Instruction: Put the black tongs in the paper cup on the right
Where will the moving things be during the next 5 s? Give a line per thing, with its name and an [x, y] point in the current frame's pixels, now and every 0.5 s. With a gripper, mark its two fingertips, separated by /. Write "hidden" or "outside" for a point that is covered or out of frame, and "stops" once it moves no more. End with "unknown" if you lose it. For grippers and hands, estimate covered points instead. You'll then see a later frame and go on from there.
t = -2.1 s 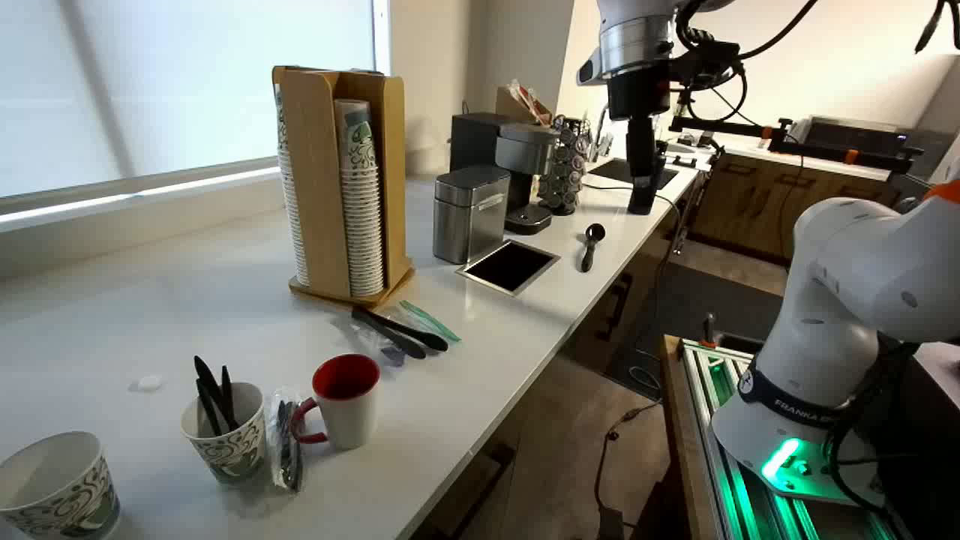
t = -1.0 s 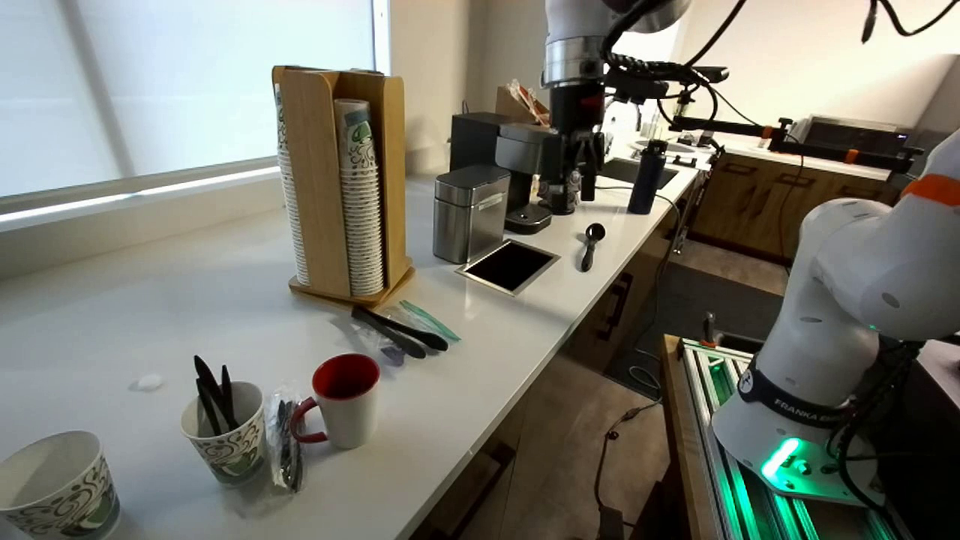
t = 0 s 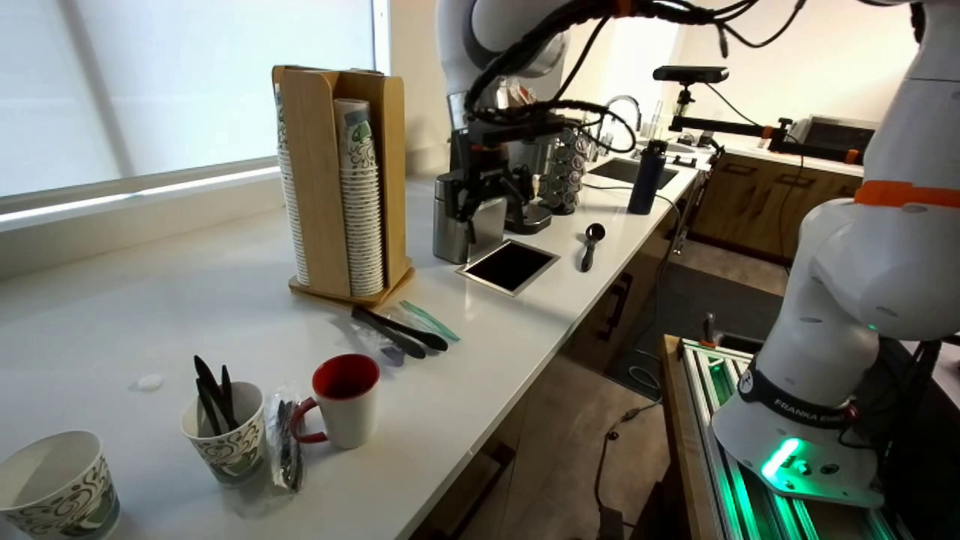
gripper: [519, 229]/[476, 243] [465, 257]/[420, 272] [445, 271]/[404, 282] [451, 285]/[413, 293] [430, 283]/[390, 286] [422, 284]/[382, 287] [415, 294]/[376, 298] [403, 299]/[363, 301] [392, 314]/[352, 318] [385, 318]/[354, 320] [372, 321]/[359, 322]

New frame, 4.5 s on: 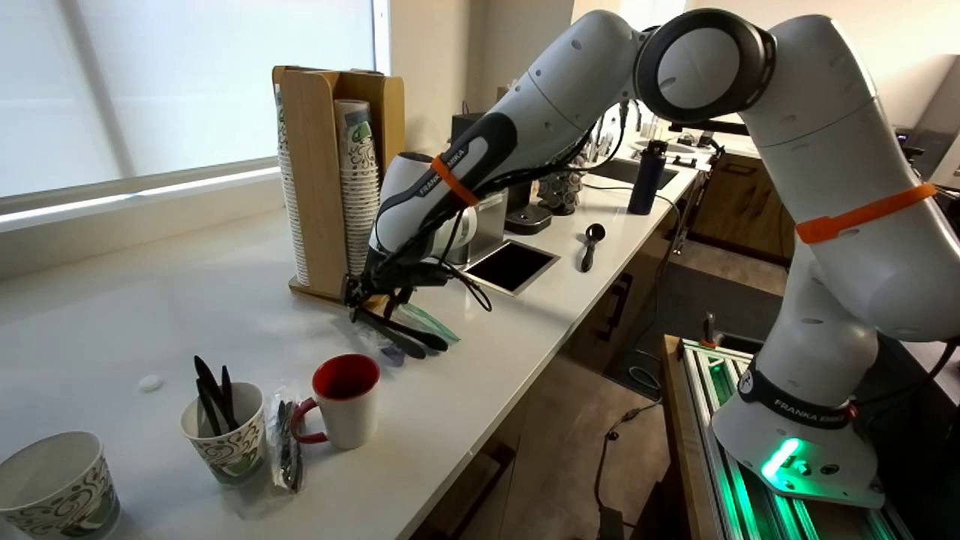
black tongs: [399, 333] [391, 335] [384, 331] [382, 325] [391, 327] [442, 324] [458, 332] [459, 342] stops
gripper: [386, 317]/[354, 320] [372, 321]/[360, 322] [371, 314]/[359, 315] [352, 295]/[340, 297] [365, 299]/[354, 300] [430, 305]/[419, 307] [449, 314]/[430, 318] [469, 321]/[431, 330] [487, 332]/[452, 344] [467, 334]/[447, 341] [476, 329]/[438, 341]

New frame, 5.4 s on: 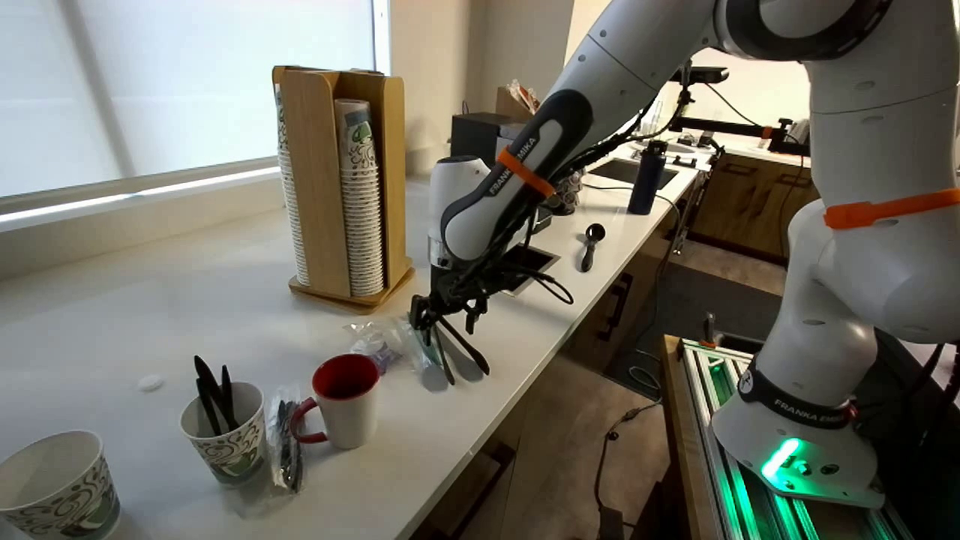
black tongs: [454, 342] [445, 345] [442, 340] [424, 318] [416, 309] [414, 306] [434, 320] [454, 334] [466, 342] stops
clear zip bag with green seal: [396, 343] [398, 341] [395, 338] [380, 318] [369, 307] [364, 301] [379, 315] [393, 328] [402, 336] stops
gripper: [468, 333]/[429, 344] [451, 342]/[427, 349] [445, 341]/[432, 344] [424, 317]/[414, 319] [421, 313]/[411, 316] [404, 299]/[395, 302] [419, 310]/[410, 313] [462, 315]/[447, 321] [477, 314]/[443, 327] [486, 331]/[449, 344] [489, 330]/[454, 341]

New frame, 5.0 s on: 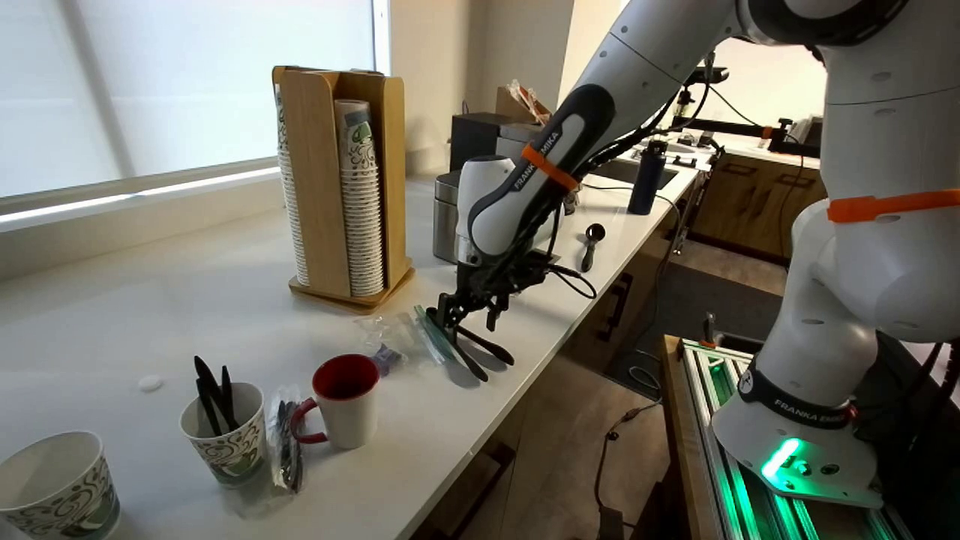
black tongs: [466, 342] [464, 341] [458, 342] [457, 342] [453, 342] [453, 342] [449, 343] [439, 344] [434, 334] [417, 294] [375, 255]
gripper: [489, 330]/[454, 341] [470, 335]/[454, 340] [466, 342]/[459, 345] [474, 335]/[448, 344] [472, 330]/[437, 342] [466, 330]/[428, 337] [454, 336]/[421, 341] [441, 341]/[426, 344] [437, 333]/[425, 334] [415, 291]/[404, 292] [371, 246]/[359, 247]

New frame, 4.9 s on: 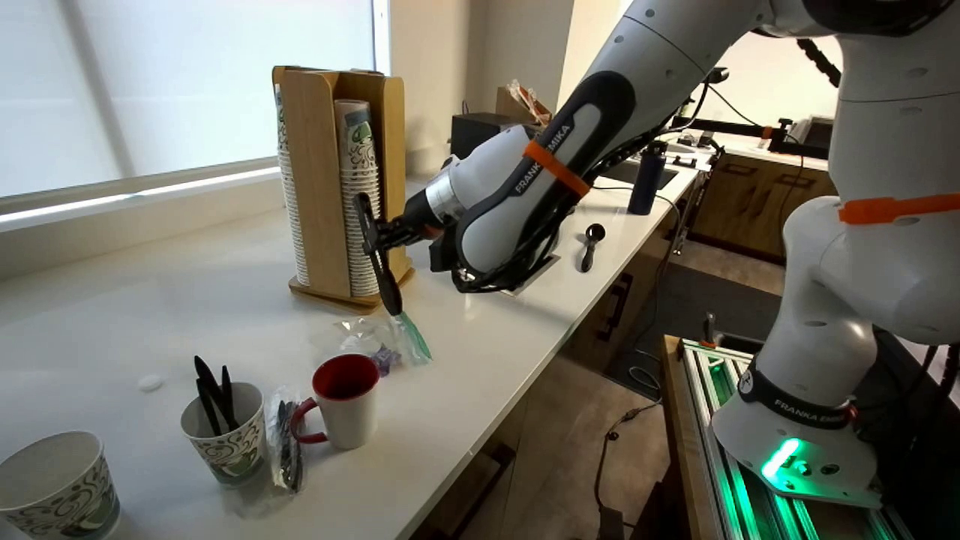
black tongs: [378, 255] [359, 256] [327, 242] [212, 236] [174, 252] [143, 298] [125, 338] [122, 376] [146, 383] [160, 389] [175, 394]
gripper: [375, 250]/[364, 251] [359, 251]/[347, 253] [329, 236]/[316, 240] [213, 233]/[199, 243] [174, 251]/[158, 263] [142, 298]/[125, 314] [122, 337]/[105, 355] [115, 377]/[98, 398] [150, 372]/[134, 391] [169, 381]/[154, 401] [180, 387]/[166, 406]

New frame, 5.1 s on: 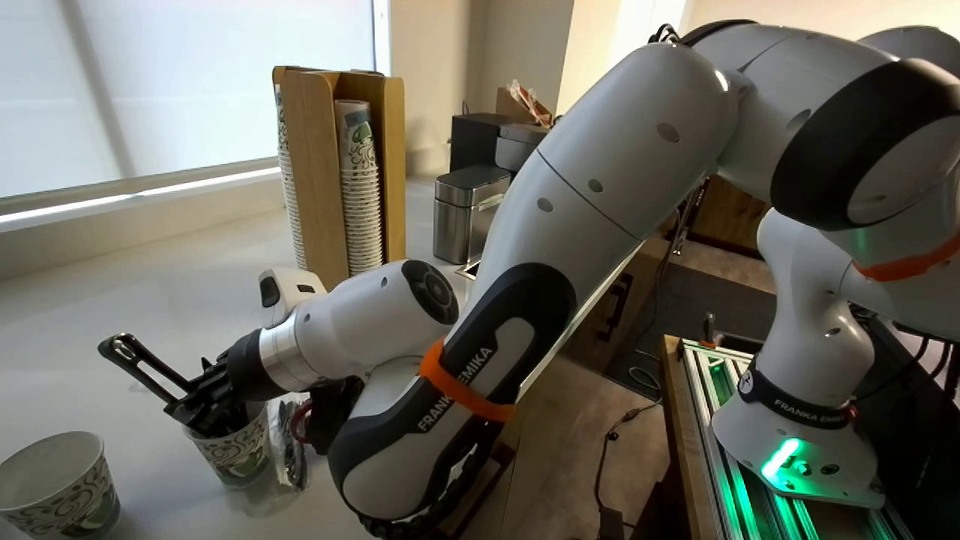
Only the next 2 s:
gripper: [186, 394]/[171, 413] [188, 397]/[173, 416] [203, 387]/[170, 429] [225, 366]/[178, 426] [243, 327]/[192, 381]

